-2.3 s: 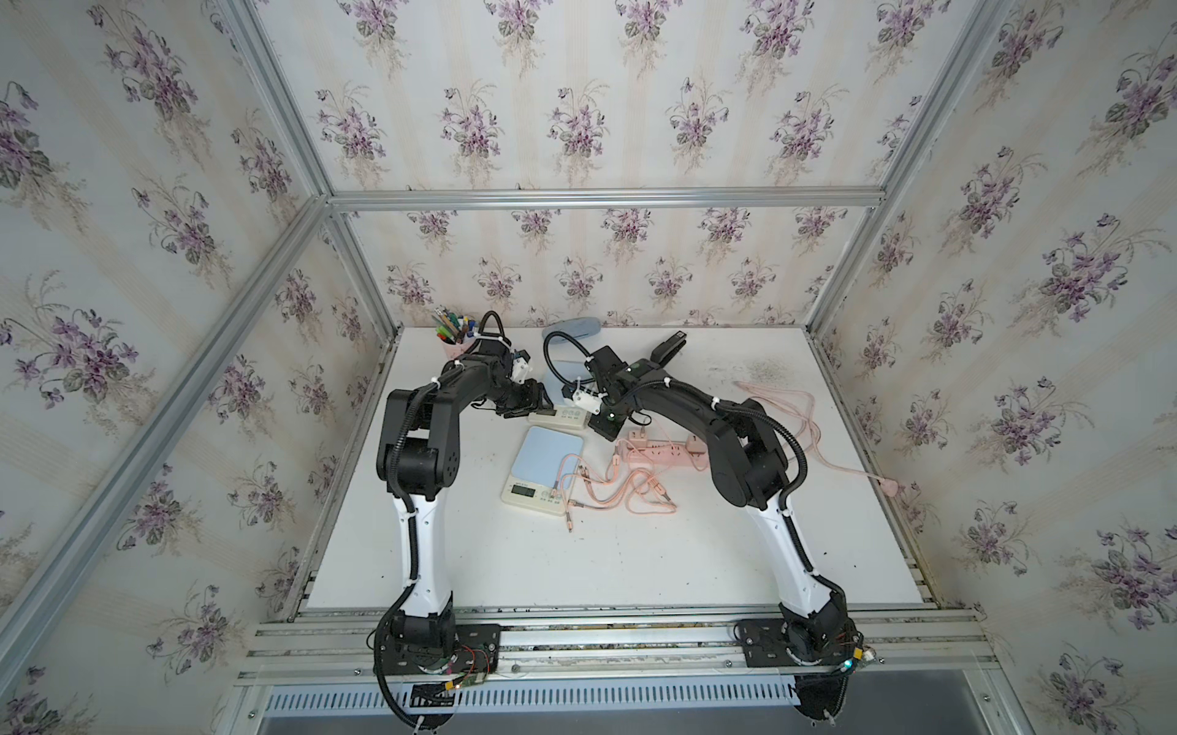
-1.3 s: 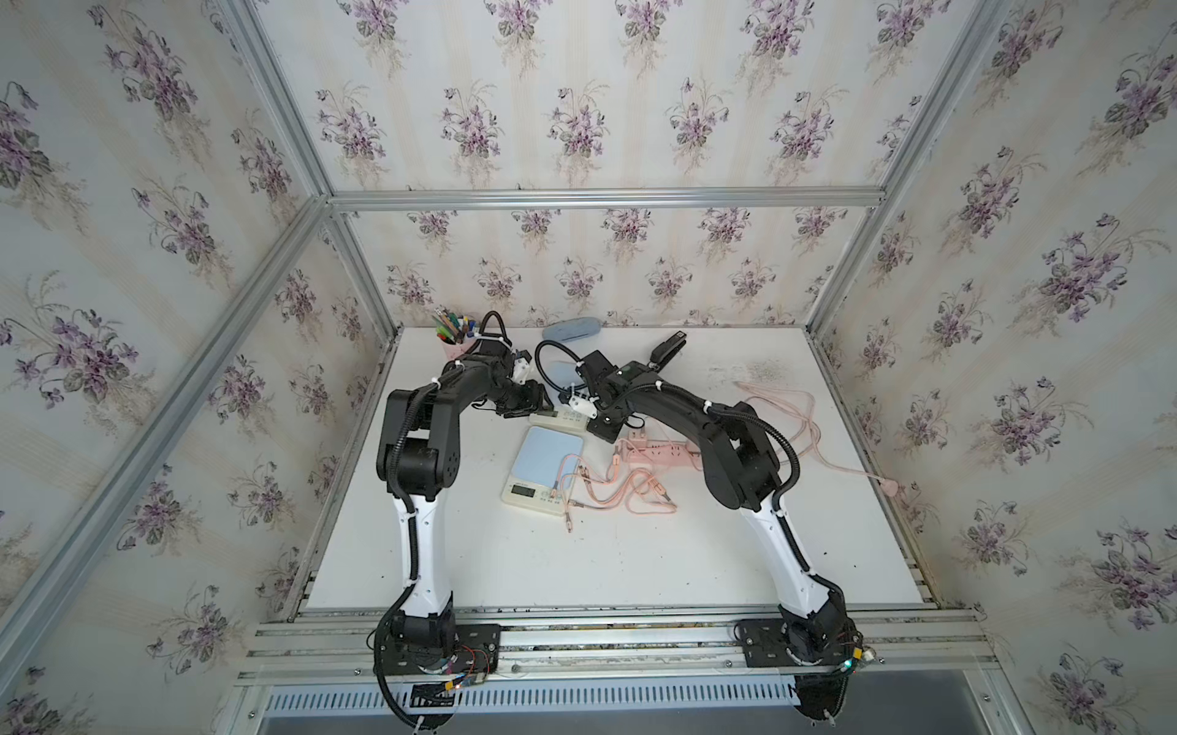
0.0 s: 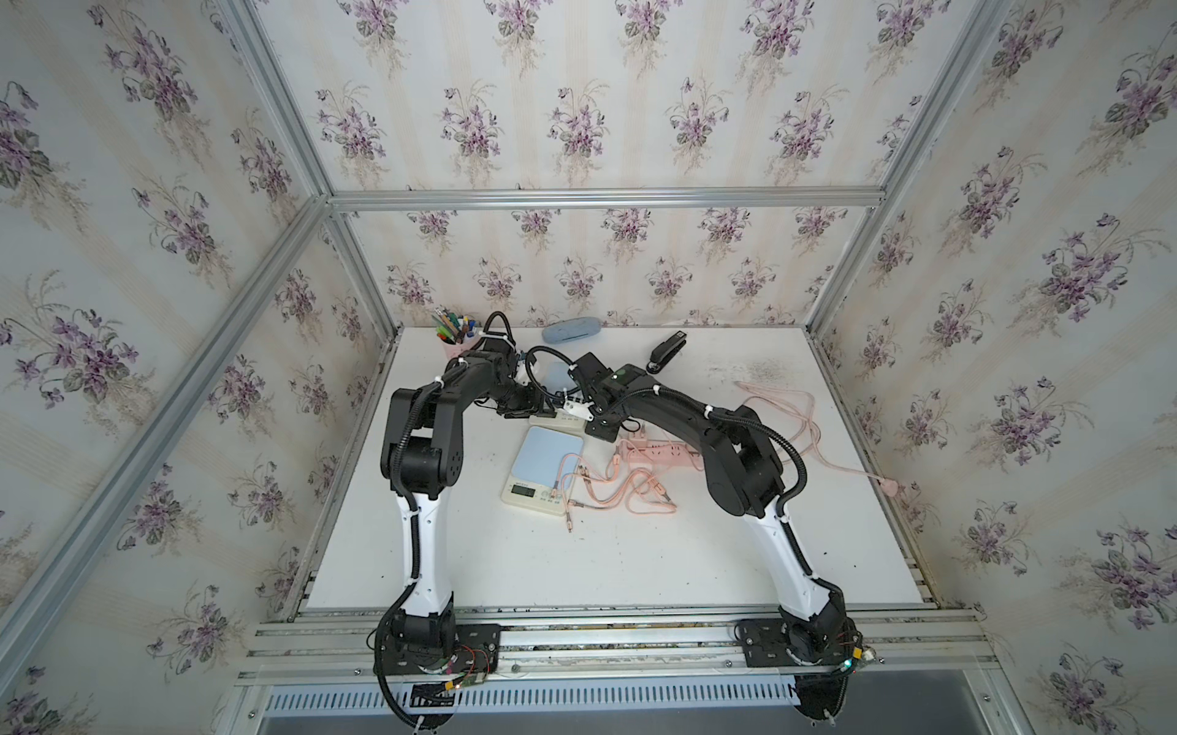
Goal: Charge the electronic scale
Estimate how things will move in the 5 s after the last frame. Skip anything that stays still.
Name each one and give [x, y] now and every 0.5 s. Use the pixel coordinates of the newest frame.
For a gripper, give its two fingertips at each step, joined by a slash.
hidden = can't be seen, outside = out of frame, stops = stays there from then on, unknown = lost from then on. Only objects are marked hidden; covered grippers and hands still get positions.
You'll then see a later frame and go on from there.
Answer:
robot's left gripper: [535, 416]/[554, 413] [536, 417]/[556, 415] [532, 396]/[554, 392] [557, 409]/[573, 403] [582, 404]/[592, 399] [587, 406]/[594, 402] [590, 401]/[591, 400] [593, 397]/[595, 396] [589, 393]/[595, 388] [541, 393]/[555, 386] [529, 414]/[546, 410]
robot's right gripper: [601, 426]/[602, 425] [606, 434]/[606, 433] [603, 421]/[604, 420] [602, 425]/[603, 424] [595, 420]/[596, 419] [594, 413]/[595, 412] [597, 413]/[602, 407] [593, 405]/[601, 395] [592, 400]/[593, 398] [604, 405]/[605, 403] [608, 427]/[608, 426]

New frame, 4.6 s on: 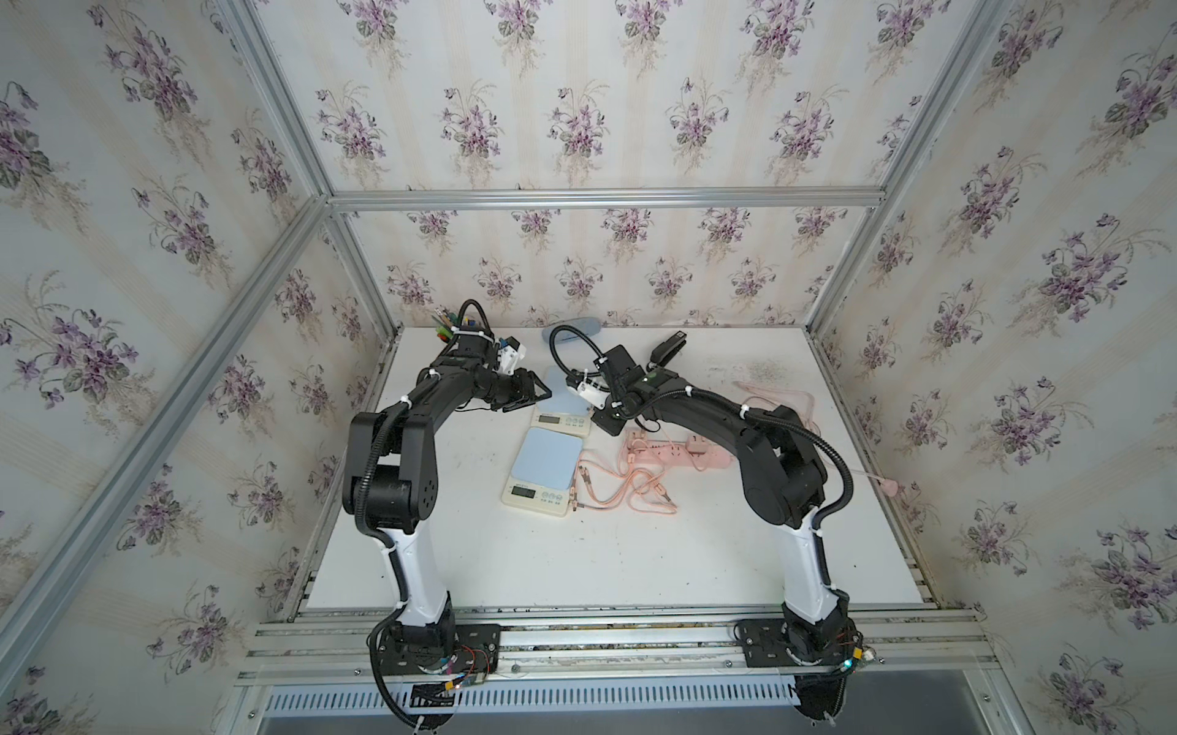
robot's left gripper: [535, 400]/[550, 394] [529, 416]/[546, 412] [531, 422]/[547, 418] [532, 421]/[547, 417] [532, 422]/[548, 418] [535, 421]/[550, 418] [539, 421]/[554, 418] stops

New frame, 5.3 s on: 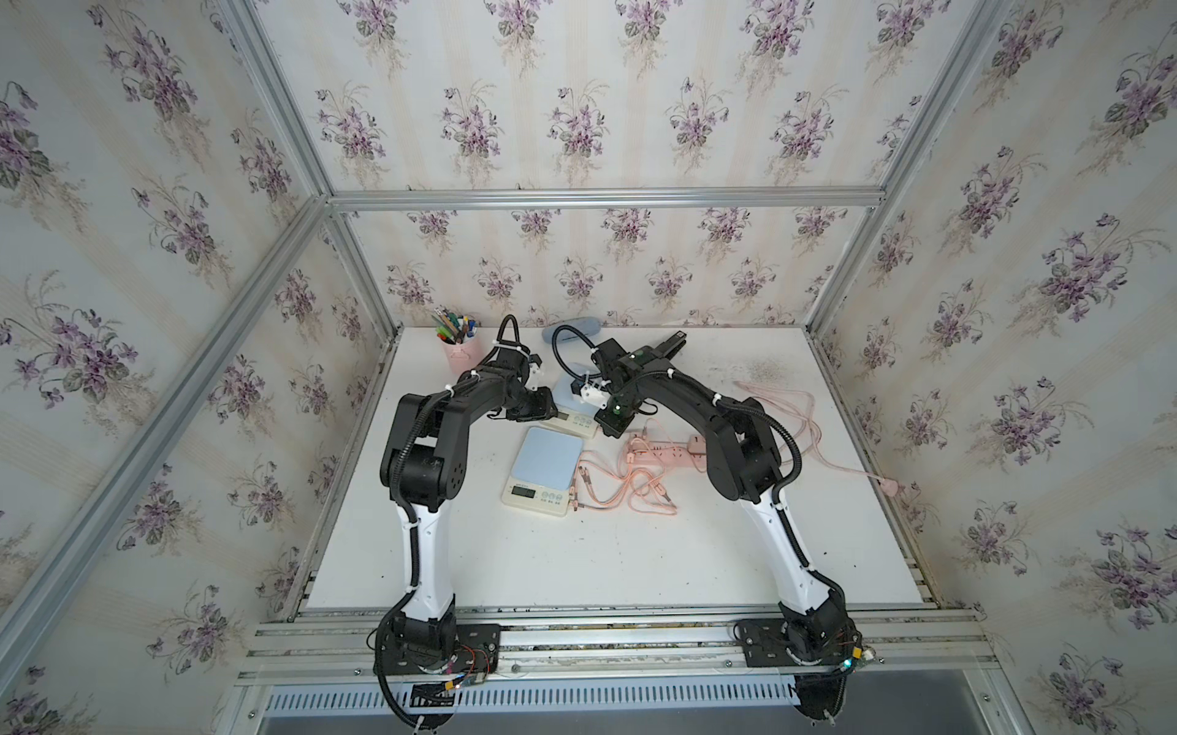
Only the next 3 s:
robot's left gripper: [547, 419]/[561, 418] [544, 416]/[561, 412] [540, 404]/[557, 400] [511, 385]/[548, 387] [465, 430]/[510, 436] [461, 437]/[505, 440] [461, 426]/[504, 429]
robot's right gripper: [604, 432]/[605, 431] [599, 427]/[604, 420] [595, 404]/[604, 392] [634, 376]/[674, 350] [756, 420]/[807, 428] [747, 433]/[795, 439] [746, 417]/[792, 422]

